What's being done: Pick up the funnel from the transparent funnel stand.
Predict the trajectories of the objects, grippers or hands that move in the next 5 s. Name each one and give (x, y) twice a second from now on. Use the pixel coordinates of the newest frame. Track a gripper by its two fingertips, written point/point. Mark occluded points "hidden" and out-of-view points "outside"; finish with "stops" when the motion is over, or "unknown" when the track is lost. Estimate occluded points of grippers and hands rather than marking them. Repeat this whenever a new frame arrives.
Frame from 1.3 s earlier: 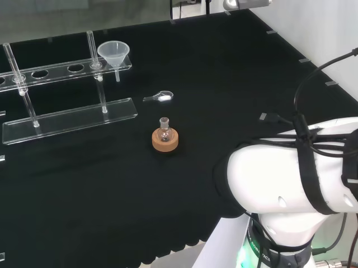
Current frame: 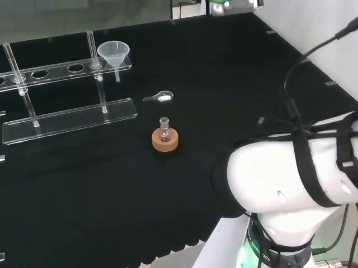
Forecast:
robot gripper: outside outside outside (133, 13)/(136, 5) (119, 39)/(122, 29) (111, 53)/(114, 42) (106, 58)/(111, 47) (103, 61)/(109, 50) (103, 65)/(109, 54) (106, 67)/(110, 58) (106, 63)/(110, 54)

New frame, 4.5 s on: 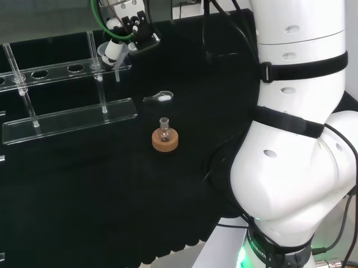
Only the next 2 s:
translucent plastic funnel: (114, 55) (113, 50) (110, 40) (110, 19) (114, 6)
robot gripper: (106, 67)/(110, 58) (106, 63)/(110, 54) (104, 55)/(108, 47) (103, 38)/(107, 29) (106, 25)/(111, 16)

